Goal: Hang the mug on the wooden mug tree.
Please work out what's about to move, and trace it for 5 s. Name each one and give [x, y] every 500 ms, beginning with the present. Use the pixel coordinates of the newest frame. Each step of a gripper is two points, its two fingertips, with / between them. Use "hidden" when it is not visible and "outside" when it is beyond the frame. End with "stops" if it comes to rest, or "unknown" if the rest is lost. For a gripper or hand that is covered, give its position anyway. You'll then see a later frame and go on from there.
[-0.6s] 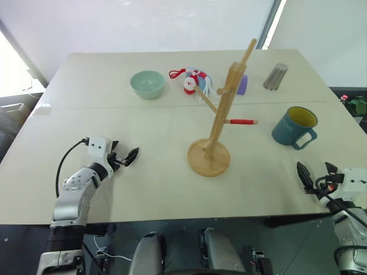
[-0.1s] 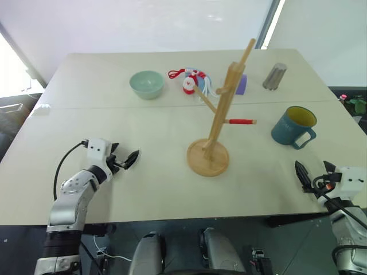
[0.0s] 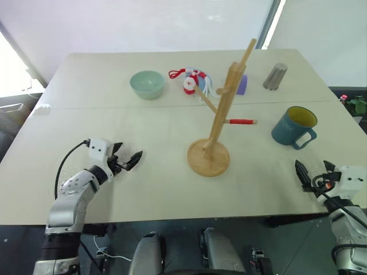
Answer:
teal mug with yellow interior: [294, 127] [294, 127] [294, 127] [294, 127] [288, 131] [282, 135] [262, 148] [247, 148] [242, 144] [235, 144] [231, 147]
left gripper: [123, 143]/[143, 151] [149, 150]/[166, 166] [175, 157]/[188, 181] [196, 163]/[206, 194] [193, 160]/[204, 190] [190, 158]/[202, 186] [176, 154]/[188, 178] [169, 148]/[180, 172] [175, 143]/[185, 169] [178, 138]/[188, 166] [169, 135]/[181, 158]
right gripper: [296, 160]/[323, 160] [296, 154]/[315, 154] [297, 148]/[307, 148] [297, 142]/[301, 142] [296, 140]/[300, 140] [295, 139]/[299, 137] [278, 140]/[282, 135] [263, 131]/[265, 126] [258, 125]/[261, 121] [252, 125]/[256, 117] [262, 121]/[279, 101]

